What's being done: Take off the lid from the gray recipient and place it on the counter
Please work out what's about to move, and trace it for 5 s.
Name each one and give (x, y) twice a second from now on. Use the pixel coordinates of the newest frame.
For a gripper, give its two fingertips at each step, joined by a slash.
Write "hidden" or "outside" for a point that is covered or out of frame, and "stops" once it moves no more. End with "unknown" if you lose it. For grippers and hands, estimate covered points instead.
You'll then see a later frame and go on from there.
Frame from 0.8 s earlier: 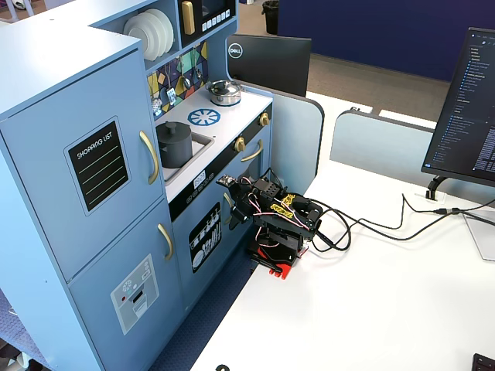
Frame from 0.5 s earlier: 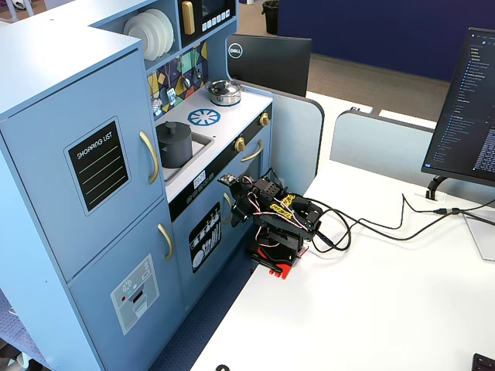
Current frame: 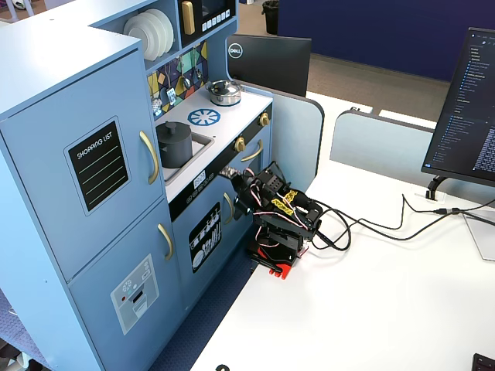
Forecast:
gray pot lid: (173, 131) (173, 131) (173, 131) (173, 131) (173, 131) (173, 131) (172, 129) (179, 118) (201, 105) (217, 116) (217, 123)
black robot gripper: (234, 220)/(236, 219) (203, 150)/(205, 147) (186, 141)/(196, 133) (173, 136)/(186, 125) (165, 137)/(174, 126) (163, 135)/(169, 127) (162, 131)/(167, 126) (172, 119)/(176, 115) (194, 104)/(199, 101) (211, 115)/(216, 112) (211, 122)/(216, 119)

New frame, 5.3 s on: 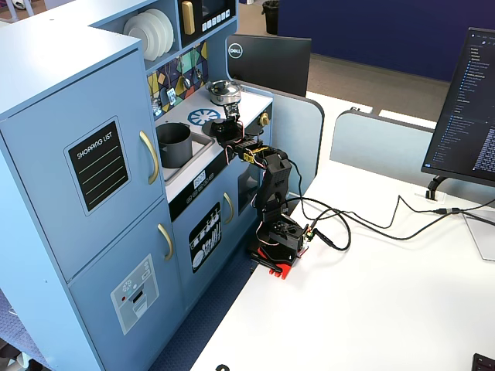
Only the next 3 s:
black robot gripper: (211, 126)/(217, 123) (217, 140)/(222, 138) (222, 155)/(228, 153) (227, 169)/(234, 169) (225, 216)/(227, 215) (231, 229)/(233, 227) (230, 230)/(232, 228)

